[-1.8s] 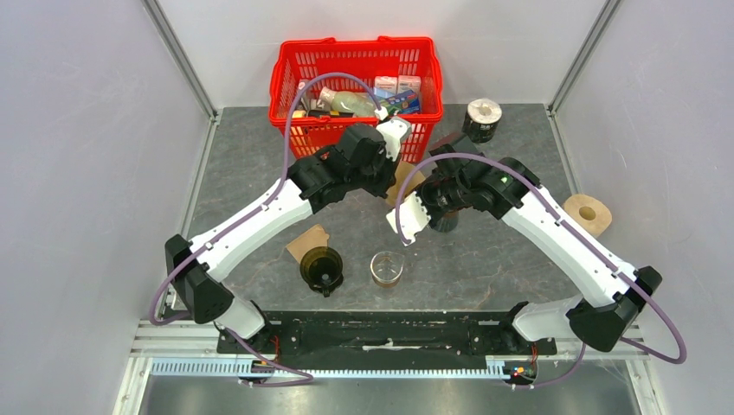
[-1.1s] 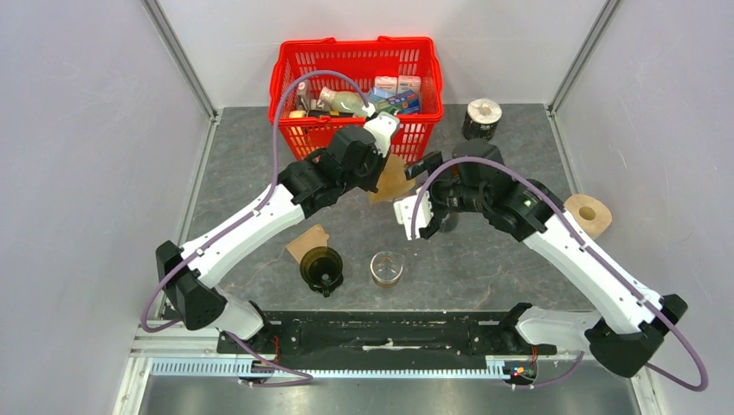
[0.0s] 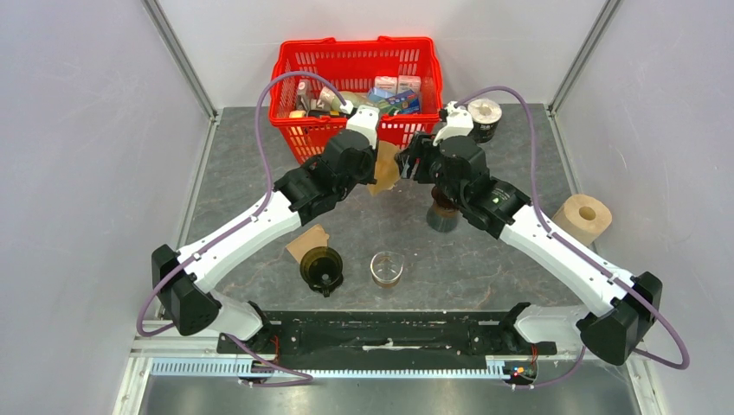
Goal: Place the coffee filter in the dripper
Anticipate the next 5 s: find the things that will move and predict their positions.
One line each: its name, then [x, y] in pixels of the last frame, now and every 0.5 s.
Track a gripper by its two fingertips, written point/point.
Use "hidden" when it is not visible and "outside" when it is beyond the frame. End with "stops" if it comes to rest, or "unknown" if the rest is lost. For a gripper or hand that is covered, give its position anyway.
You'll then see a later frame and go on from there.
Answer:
brown paper coffee filter: [385, 167] [391, 170] [421, 165] [461, 164] [459, 169] [458, 172] stops
robot's left gripper: [372, 158]/[372, 158] [374, 161]/[381, 163] [355, 157]/[383, 170] [350, 158]/[380, 165] [349, 161]/[379, 167] [349, 161]/[380, 167] [341, 163]/[372, 166] [332, 165]/[363, 166] [325, 161]/[356, 161] stops
robot's right gripper: [398, 155]/[420, 156] [403, 163]/[403, 163] [457, 152]/[457, 152] [479, 167]/[479, 167] [477, 173]/[479, 174] [473, 173]/[485, 177] [475, 156]/[494, 161] [457, 165]/[464, 166] [453, 181]/[455, 182] [452, 187]/[454, 187] [452, 188]/[455, 188]

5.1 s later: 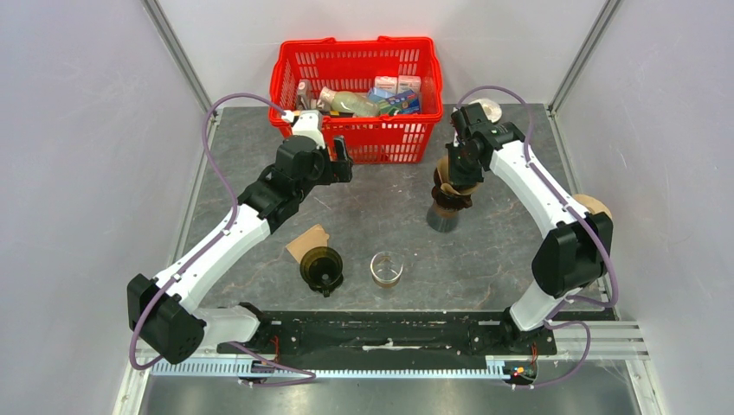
robot's right gripper: [452, 189]/[454, 189] [452, 189]/[454, 189] [449, 189]/[456, 190] [449, 189]/[455, 190] [449, 189]/[454, 190] [445, 191]/[456, 191] [447, 191]/[454, 191] [447, 192]/[450, 192] [449, 185]/[453, 185] [450, 176]/[456, 177] [459, 152]/[494, 156]

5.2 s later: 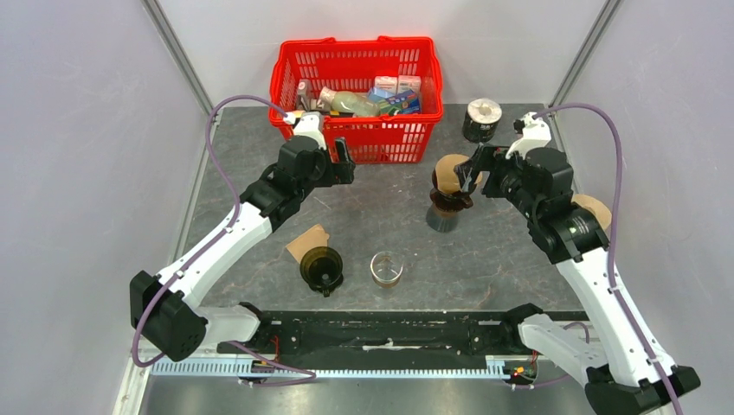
dark green coffee dripper: [321, 269] [321, 269] [321, 269] [323, 269] [333, 263] [358, 250] [375, 255] [381, 258] stops
robot's left gripper: [322, 165]/[352, 164] [293, 203]/[324, 193] [288, 262]/[314, 253] [306, 273]/[313, 271] [313, 261]/[313, 261] [339, 227]/[339, 227] [362, 252]/[362, 252] [368, 252]/[368, 252] [370, 251]/[370, 251] [370, 250]/[372, 250] [353, 239]/[380, 244]
robot's right gripper: [457, 167]/[490, 168] [437, 174]/[465, 171] [456, 178]/[489, 178] [461, 178]/[495, 179] [469, 179]/[504, 182] [489, 180]/[526, 188] stops

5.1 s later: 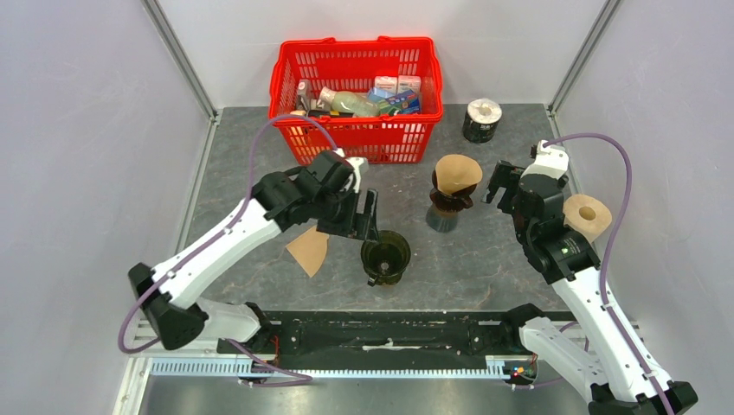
brown paper coffee filter: [309, 249] [309, 249] [309, 249] [310, 251] [310, 250] [313, 243] [321, 219] [343, 181] [363, 177] [369, 177] [380, 181]
robot's left gripper: [348, 233]/[377, 238] [278, 220]/[309, 207] [285, 252]/[311, 238] [292, 255]/[316, 242] [294, 253]/[311, 244] [305, 247]/[308, 245] [314, 216]/[316, 215] [340, 175]/[342, 173] [360, 169]/[362, 168] [368, 170]/[370, 169] [353, 175]/[374, 173]
robot's right gripper: [492, 179]/[528, 188] [494, 179]/[531, 188] [495, 179]/[531, 188] [494, 179]/[531, 188] [494, 179]/[531, 188] [494, 180]/[531, 188] [486, 180]/[522, 186] [408, 185]/[427, 174] [368, 191]/[386, 175] [373, 166]/[379, 162] [385, 167]/[385, 167]

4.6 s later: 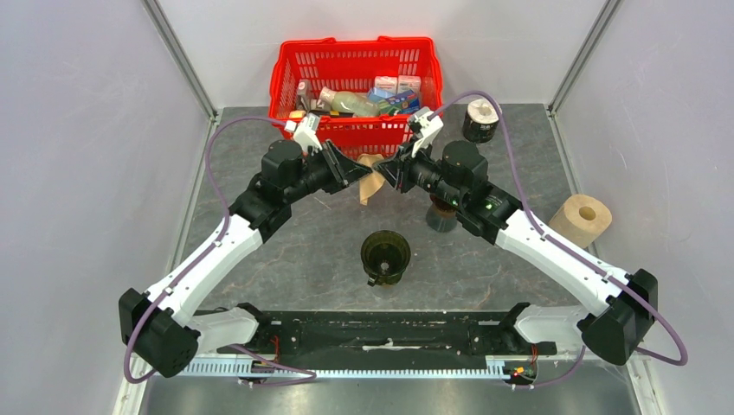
brown paper coffee filter: [370, 178] [383, 182] [392, 201] [391, 203] [390, 195] [388, 188] stops
robot's left gripper: [368, 170]/[370, 169] [349, 176]/[370, 177] [369, 182]/[382, 202] [381, 198]/[384, 205] [381, 202]/[381, 202] [378, 198]/[378, 198] stops
robot's right gripper: [375, 163]/[377, 161] [390, 171]/[390, 171] [397, 192]/[397, 192] [395, 192]/[395, 192] [394, 191]/[411, 173] [401, 180]/[432, 164] [381, 175]/[408, 162] [379, 175]/[404, 161] [380, 177]/[404, 162] [380, 180]/[404, 166] [378, 187]/[401, 170]

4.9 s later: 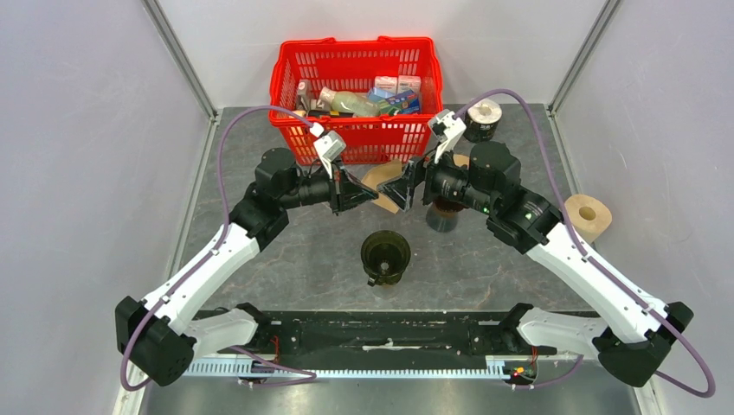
robot's right gripper: [379, 185]/[402, 168] [379, 187]/[399, 168] [376, 192]/[392, 173] [367, 182]/[381, 166] [398, 164]/[422, 153] [380, 183]/[402, 171] [380, 186]/[401, 172] [377, 192]/[396, 178] [378, 190]/[398, 175] stops

